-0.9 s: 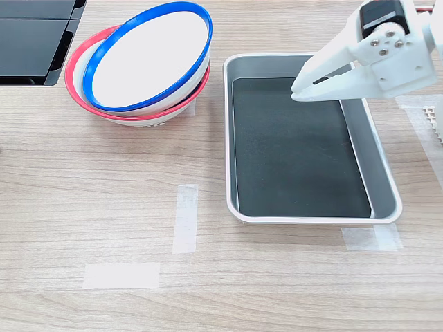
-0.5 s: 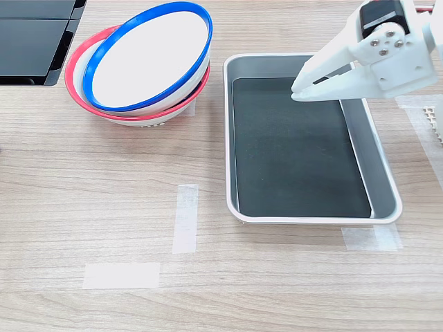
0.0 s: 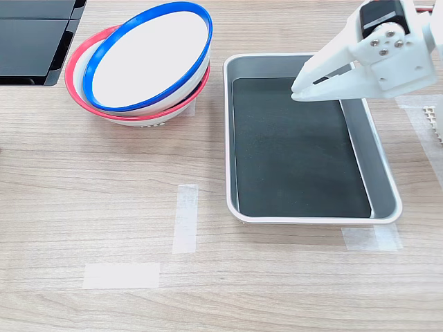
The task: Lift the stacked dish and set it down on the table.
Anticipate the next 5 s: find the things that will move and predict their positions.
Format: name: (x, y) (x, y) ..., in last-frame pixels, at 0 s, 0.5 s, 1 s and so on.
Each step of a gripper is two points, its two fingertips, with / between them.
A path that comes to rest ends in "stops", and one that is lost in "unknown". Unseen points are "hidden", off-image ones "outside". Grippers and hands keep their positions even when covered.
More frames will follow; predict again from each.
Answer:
white bowl with blue rim: (147, 59) (147, 59) (147, 59) (147, 59) (147, 59) (117, 88) (94, 126) (101, 202) (115, 214) (124, 212) (124, 212)
white robot gripper: (293, 90)/(293, 98) (293, 92)/(293, 100) (298, 80)/(298, 87) (195, 16)/(230, 36) (201, 39)/(217, 58) (184, 62)/(199, 81) (172, 94)/(186, 111) (176, 165)/(194, 170) (182, 171)/(208, 169) (204, 150)/(228, 148) (248, 114)/(257, 118)

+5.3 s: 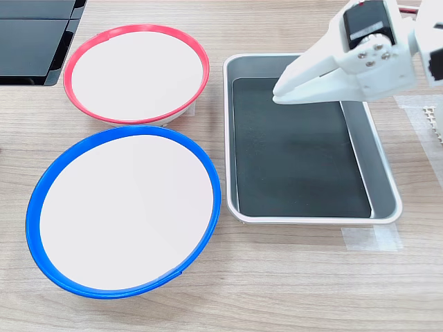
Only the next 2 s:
white robot gripper: (275, 93)/(274, 100) (292, 101)/(292, 108) (293, 106)/(293, 113) stops

